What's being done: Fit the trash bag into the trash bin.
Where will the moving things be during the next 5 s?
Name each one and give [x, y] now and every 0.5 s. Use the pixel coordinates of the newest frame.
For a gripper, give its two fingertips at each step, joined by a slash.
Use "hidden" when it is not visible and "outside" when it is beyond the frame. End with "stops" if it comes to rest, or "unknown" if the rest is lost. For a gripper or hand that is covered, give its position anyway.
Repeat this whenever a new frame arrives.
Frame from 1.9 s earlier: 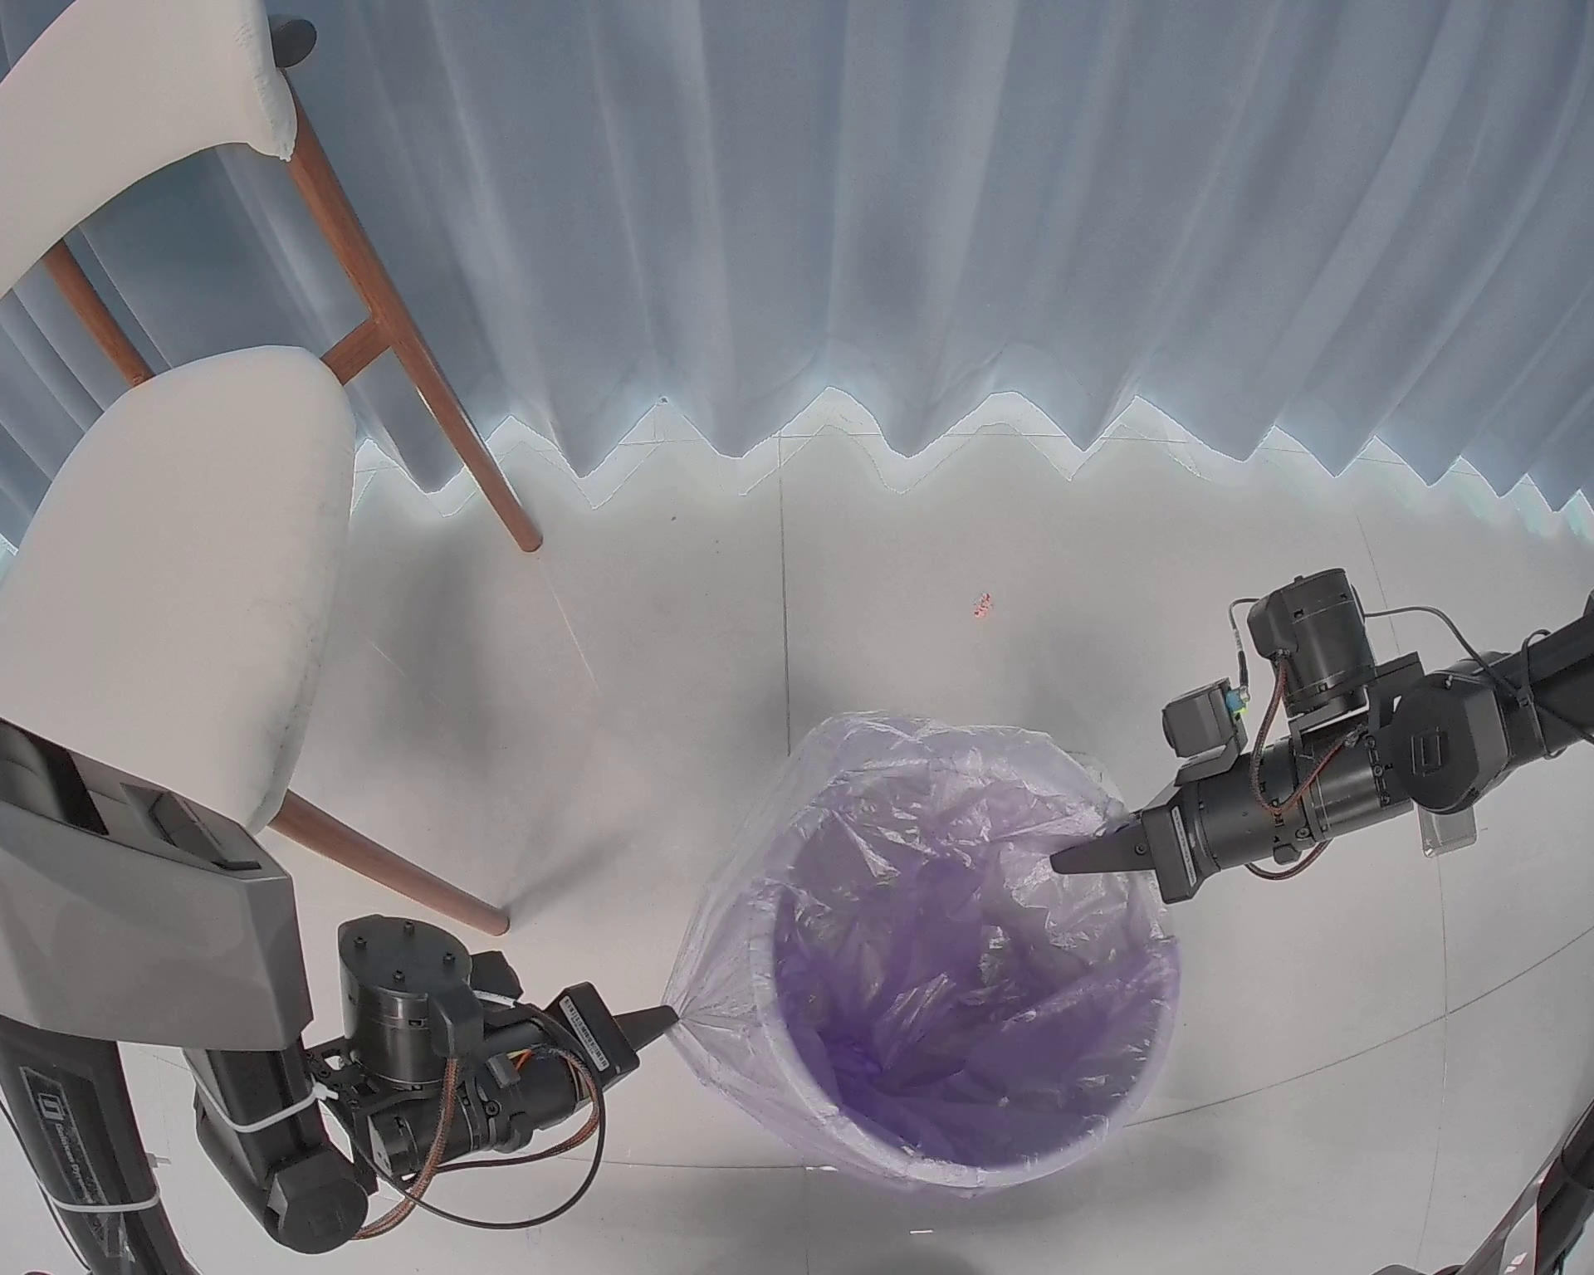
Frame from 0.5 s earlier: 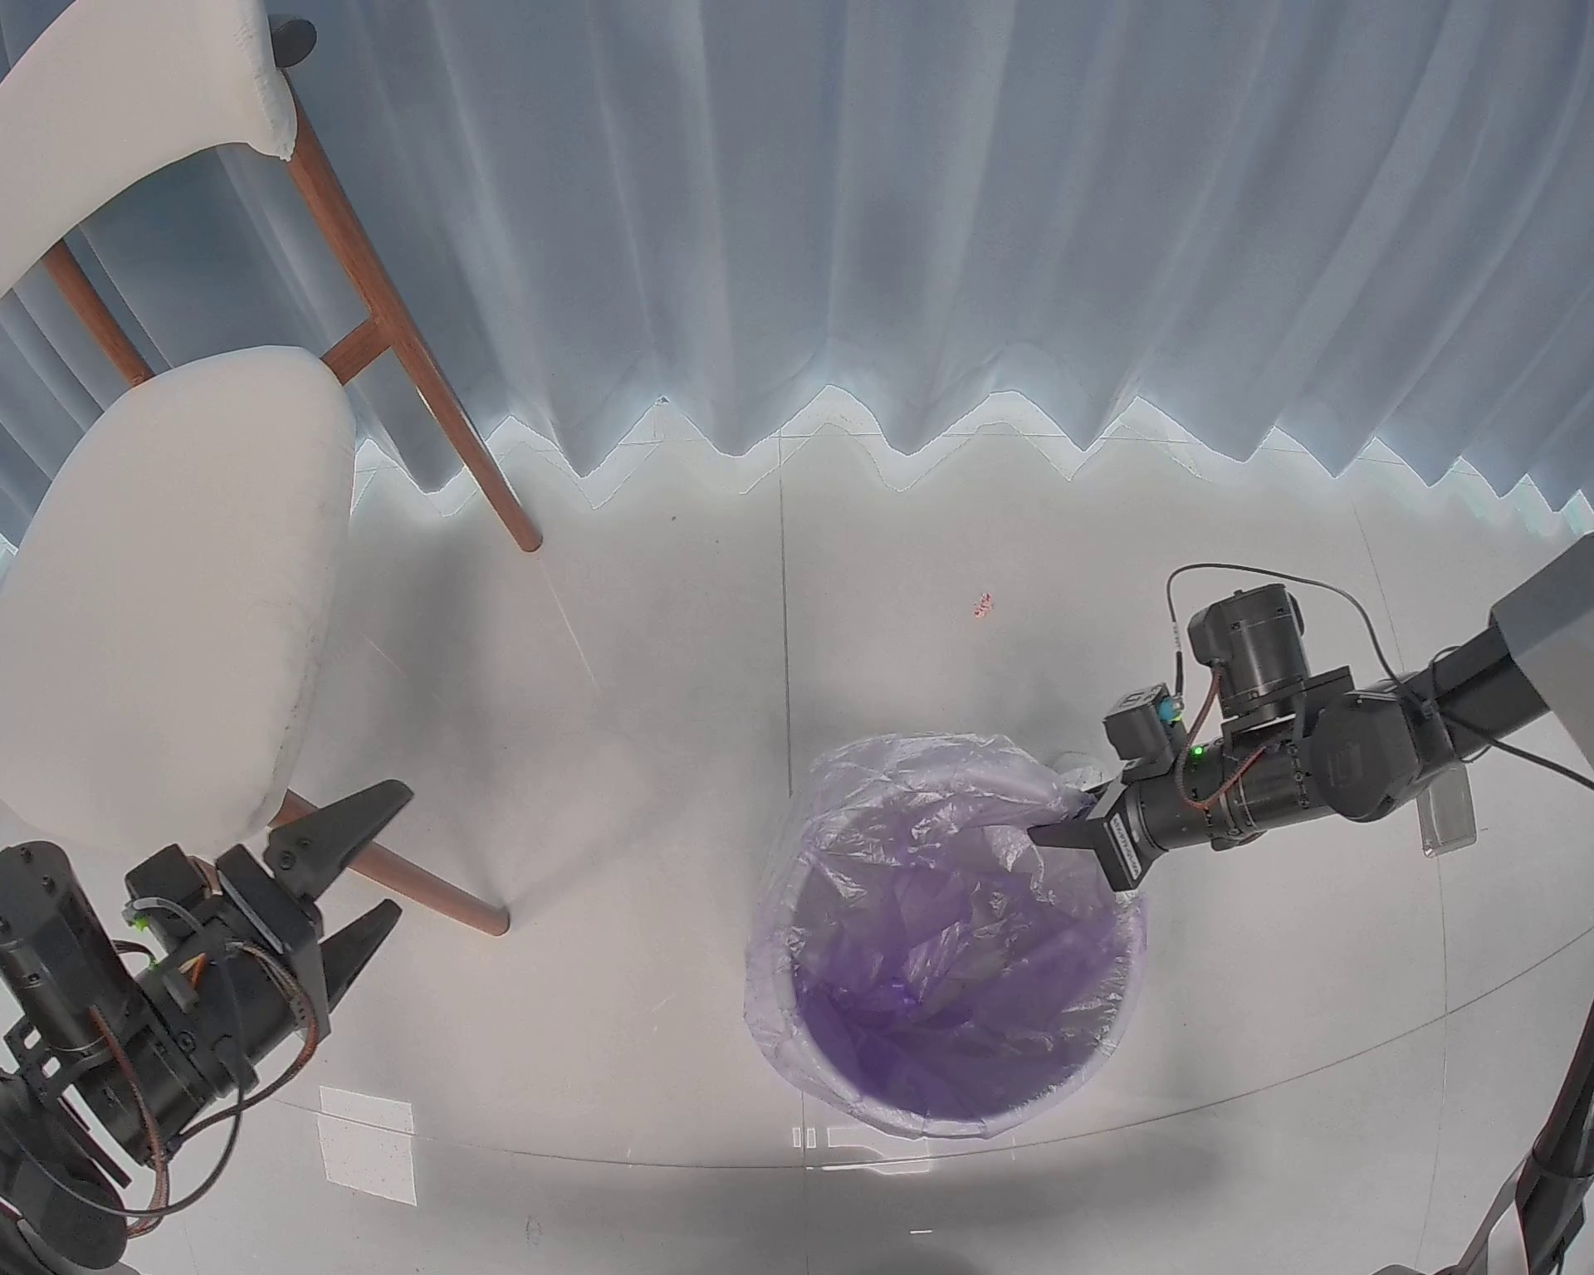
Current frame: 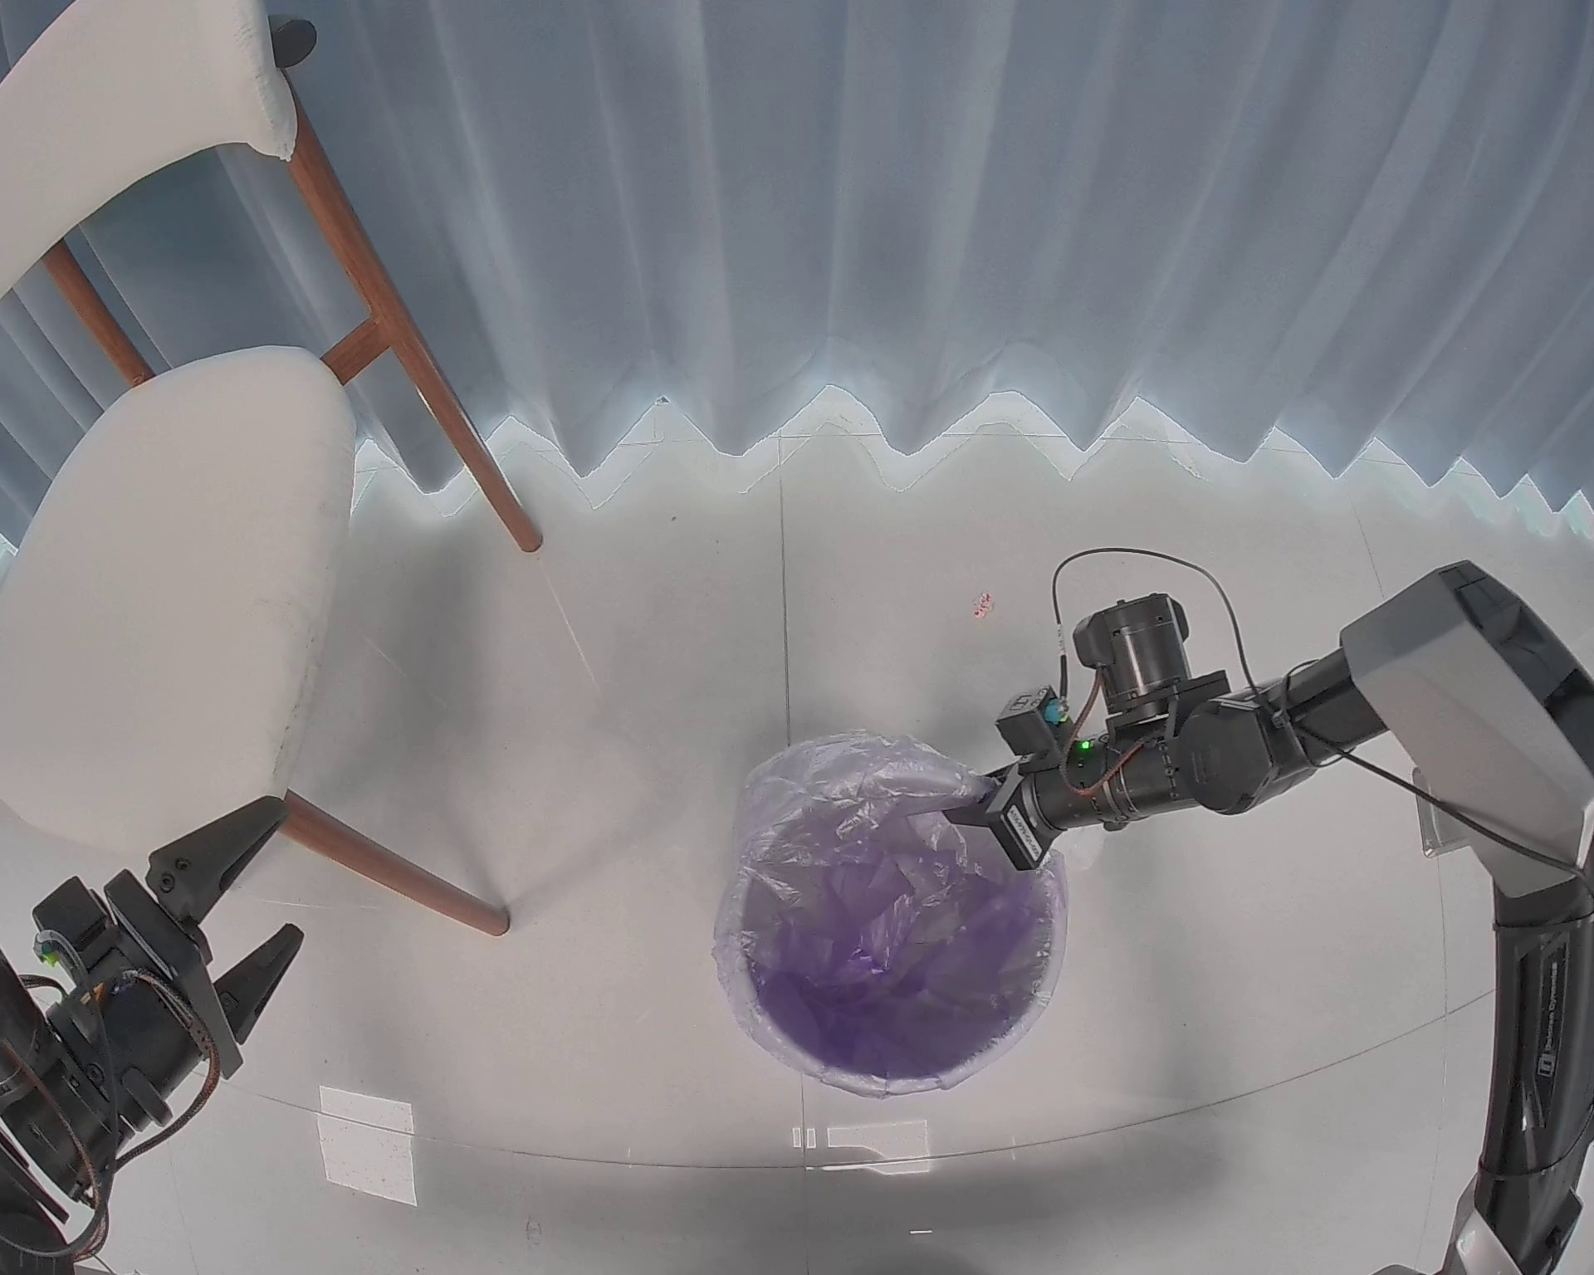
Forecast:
purple plastic trash bag: [892, 914] [884, 901] [795, 947] [767, 959] [767, 959] [767, 959] [767, 959] [796, 945] [838, 925] [873, 883] [895, 857]
round trash bin: [897, 921] [912, 899] [782, 957] [752, 969] [752, 969] [752, 969] [752, 969] [787, 957] [839, 940] [890, 903] [909, 874]
robot's left gripper: [298, 932]/[284, 814] [276, 923]/[257, 803] [275, 922]/[255, 802] [280, 927]/[263, 809] [283, 928]/[265, 811] [290, 952]/[277, 835] [286, 953]/[275, 837] [279, 951]/[267, 834] [281, 952]/[269, 835] [291, 958]/[283, 845] [343, 988]/[341, 887]
robot's right gripper: [949, 819]/[956, 808] [900, 831]/[936, 780] [913, 821]/[969, 739] [937, 846]/[998, 761] [914, 936]/[1035, 927] [854, 1041]/[972, 1097] [814, 1027]/[919, 1094] [879, 1061]/[894, 1069] [967, 944]/[982, 943] [975, 804]/[984, 794] [985, 772]/[993, 763]

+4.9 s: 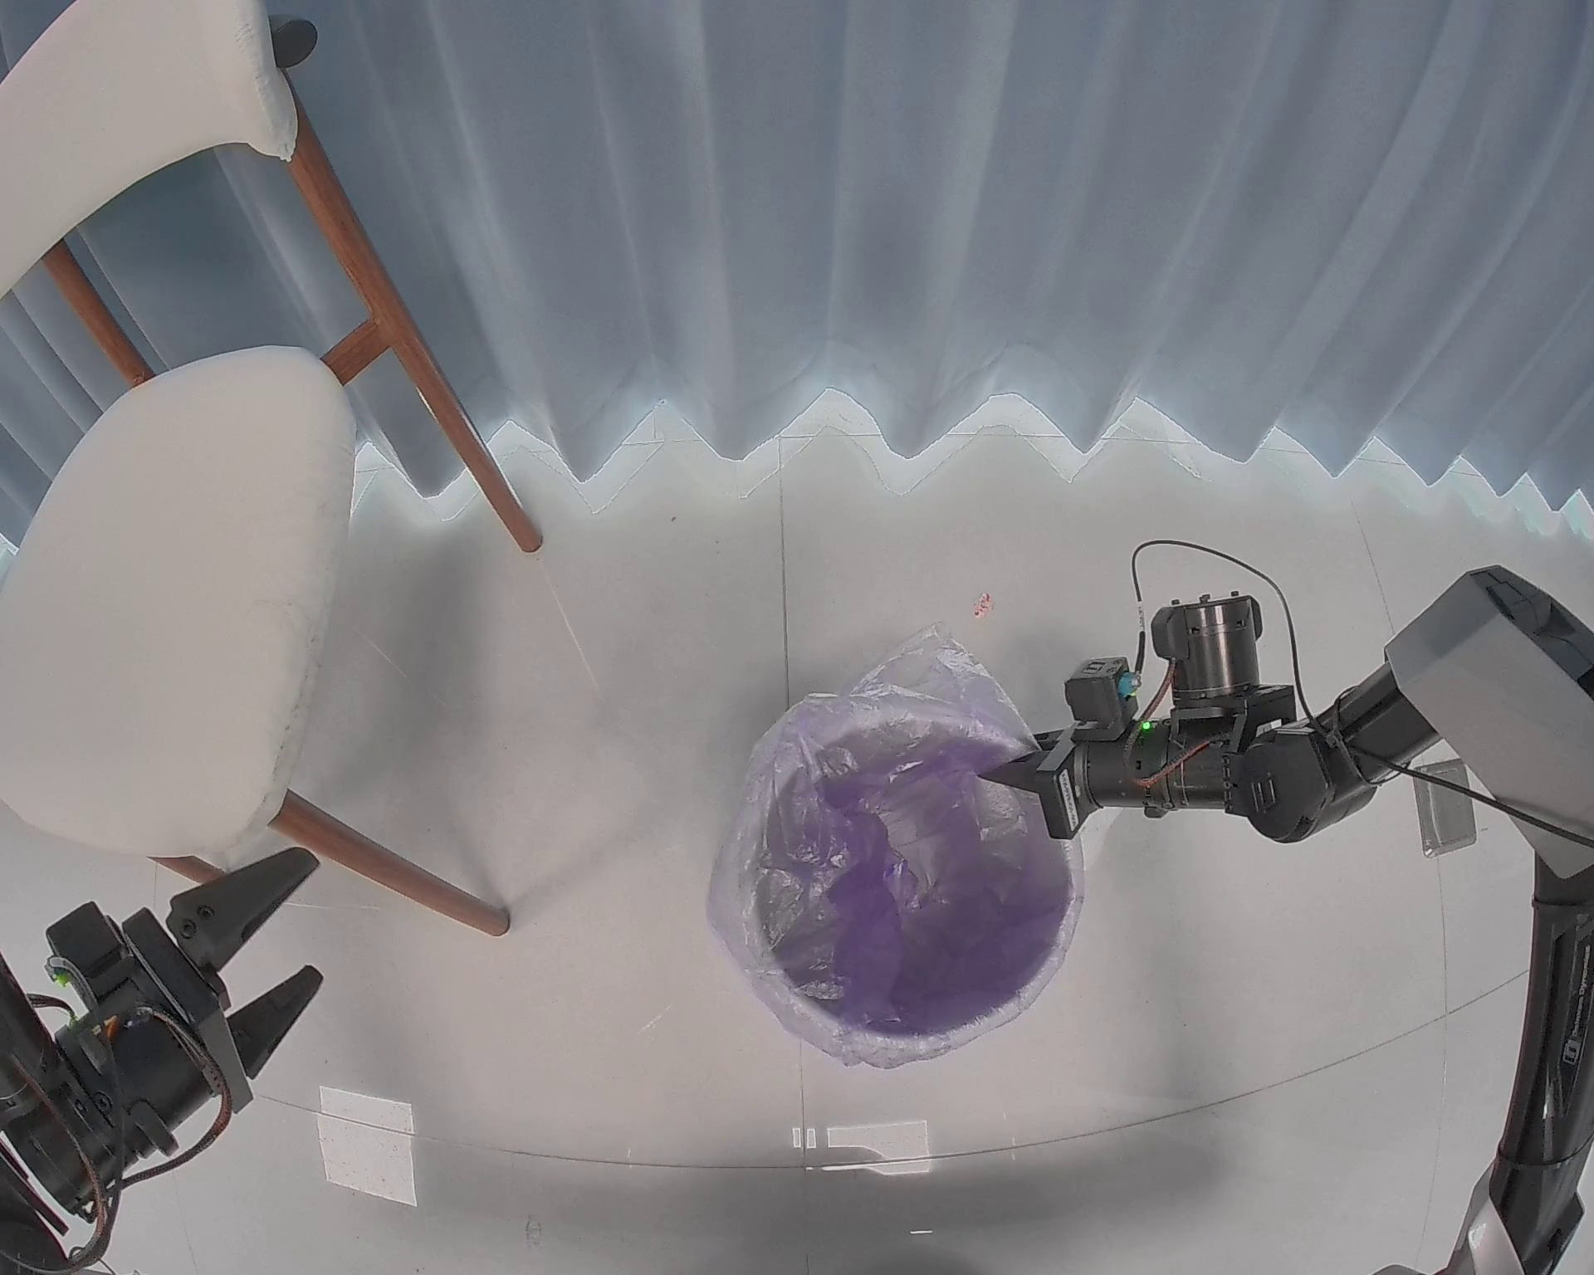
purple plastic trash bag: [897, 859] [889, 847] [893, 847] [894, 847] [896, 849] [899, 853] [895, 877] [902, 912] [929, 919] stops
round trash bin: [912, 879] [899, 854] [905, 852] [907, 852] [909, 852] [915, 857] [913, 880] [922, 911] [952, 916] [960, 909] [968, 902]
robot's left gripper: [318, 974]/[312, 866] [382, 1000]/[417, 933] [383, 1002]/[419, 933] [379, 1002]/[414, 931] [364, 996]/[391, 915] [353, 999]/[375, 913] [346, 999]/[369, 912] [365, 1015]/[380, 922] [466, 1052]/[500, 968] [551, 1048]/[592, 958] [633, 1009]/[678, 930]
robot's right gripper: [979, 773]/[987, 763] [951, 806]/[987, 756] [956, 783]/[1013, 710] [1021, 791]/[1103, 773] [996, 968]/[1104, 974] [948, 932]/[1052, 946] [991, 932]/[1019, 934] [1041, 898]/[1054, 897] [1052, 894]/[1063, 892] [1062, 882]/[1071, 883] [1081, 878]/[1089, 879]

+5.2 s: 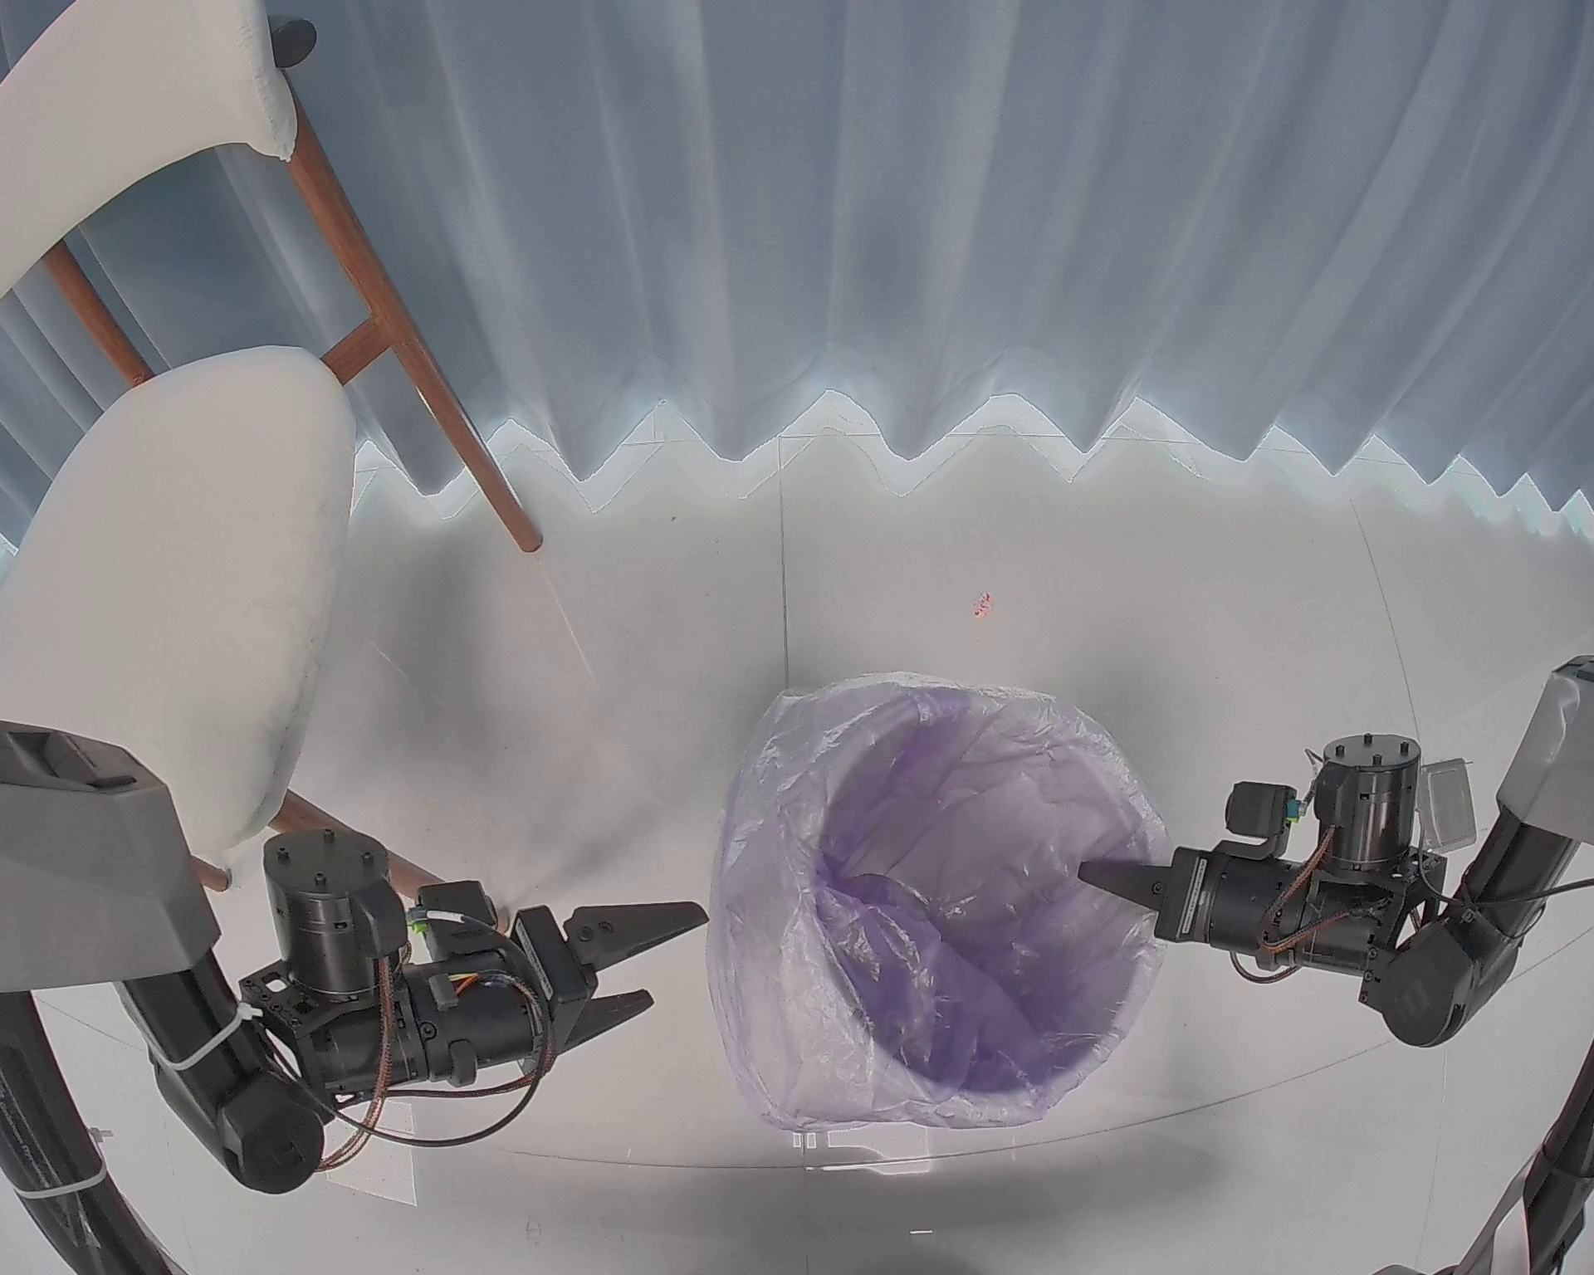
purple plastic trash bag: [932, 904] [929, 931] [927, 933] [923, 921] [922, 900] [916, 867] [909, 831] [902, 809] [902, 802] stops
round trash bin: [971, 899] [969, 916] [968, 920] [969, 905] [975, 883] [965, 850] [952, 814] [945, 792] [946, 785] [944, 779] [944, 767]
robot's left gripper: [649, 999]/[699, 920] [687, 997]/[741, 923] [709, 960]/[713, 956] [679, 951]/[682, 947] [669, 948]/[672, 944] [600, 946]/[647, 862] [638, 1024]/[691, 945] [687, 1040]/[759, 978] [685, 963]/[747, 892] [704, 931]/[707, 927] [677, 944]/[680, 941]
robot's right gripper: [1083, 880]/[1092, 881] [1079, 894]/[1088, 894] [1076, 896]/[1085, 896] [1074, 870]/[1082, 872] [1078, 858]/[1086, 862] [1083, 861]/[1091, 864] [1066, 844]/[1074, 852] [1053, 829]/[1061, 838] [1060, 821]/[1067, 831] [1053, 822]/[1061, 831] [1054, 809]/[1062, 819]

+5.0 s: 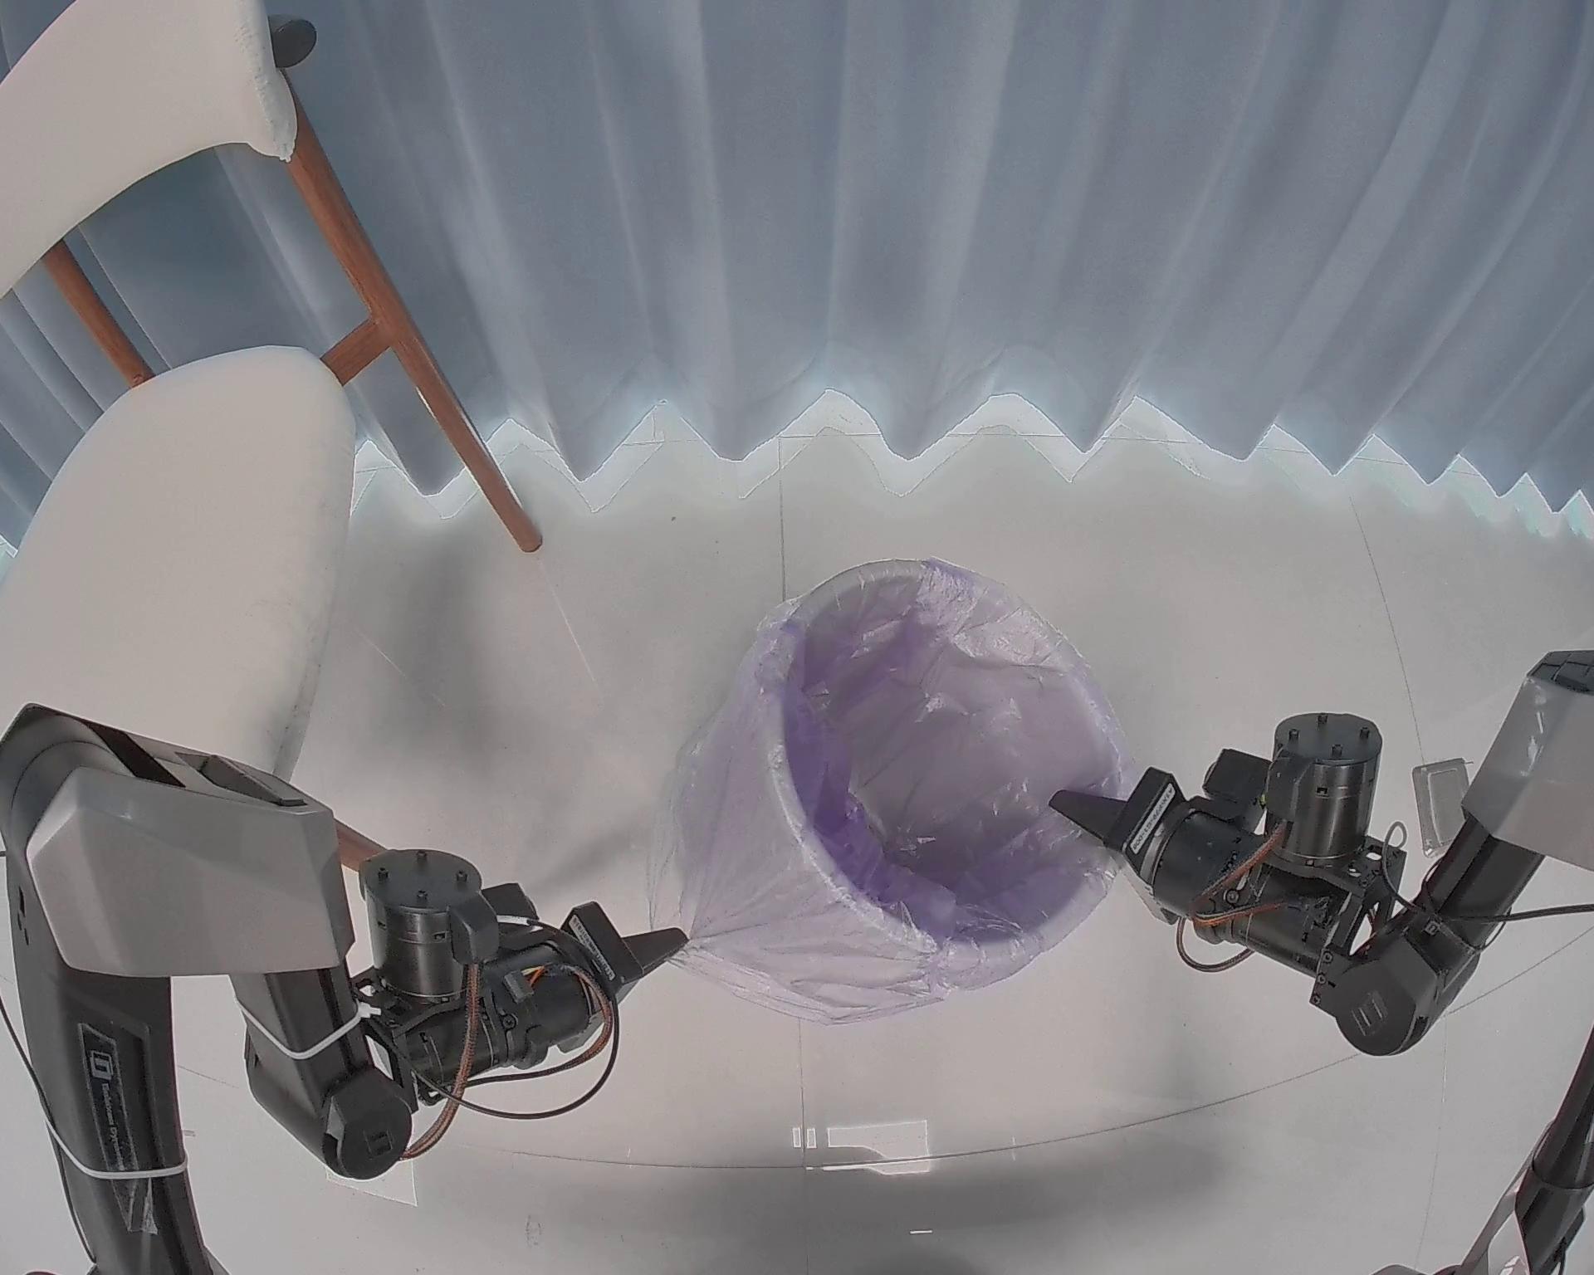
purple plastic trash bag: [897, 794] [889, 797] [887, 804] [867, 816] [847, 833] [827, 827] [797, 814] stops
round trash bin: [944, 767] [941, 777] [927, 784] [881, 801] [852, 817] [828, 813] [787, 809] stops
crumpled white tissue: hidden hidden hidden hidden hidden hidden [1079, 809] [1079, 809] [1079, 809] [1079, 809] [1118, 824]
robot's left gripper: [677, 944]/[680, 941] [620, 952]/[668, 886] [461, 907]/[484, 817] [285, 900]/[278, 813] [206, 892]/[193, 823] [185, 887]/[173, 833] [201, 930]/[199, 902] [211, 964]/[213, 935] [235, 992]/[242, 966] [228, 990]/[243, 960] [222, 1046]/[267, 1058]
robot's right gripper: [1054, 809]/[1062, 819] [1055, 816]/[1062, 826] [1045, 810]/[1054, 817] [994, 790]/[1006, 791] [964, 788]/[977, 788] [934, 769]/[1019, 769] [975, 770]/[1071, 770] [1130, 747]/[1220, 753] [1098, 788]/[1185, 787] [1044, 799]/[1116, 796] [1110, 812]/[1118, 812]

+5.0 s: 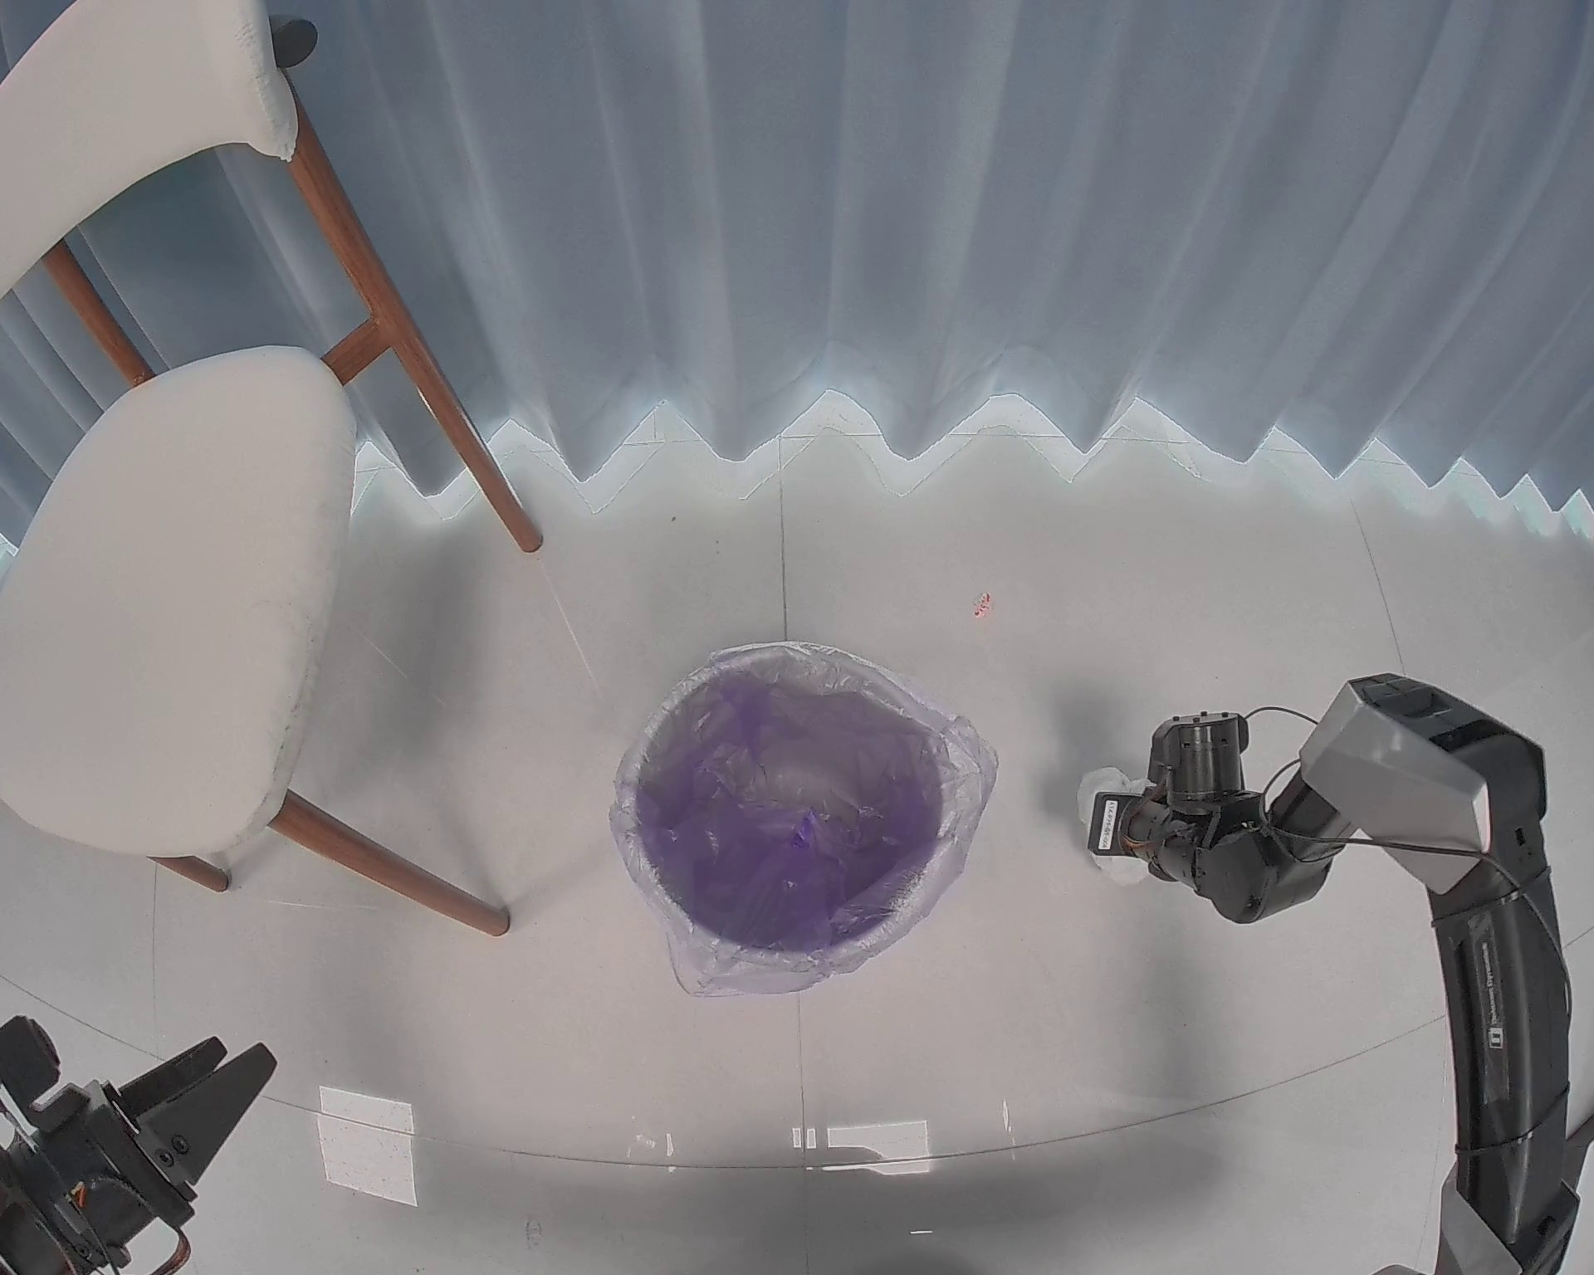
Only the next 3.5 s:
crumpled white tissue: [1118, 824] [1163, 839] [1036, 751] [908, 663] [809, 670] [779, 773] [775, 818] [775, 824]
robot's left gripper: [222, 1046]/[267, 1058] [206, 1092]/[265, 1147] [116, 1078]/[222, 1152] [99, 1083]/[219, 1157] stops
robot's right gripper: [1110, 812]/[1118, 812] [1157, 839]/[1166, 839] [1074, 848]/[1085, 844] [918, 611]/[931, 607] [801, 687]/[813, 681] [756, 789]/[821, 751] [820, 695]/[951, 631] [1313, 624]/[1414, 592]

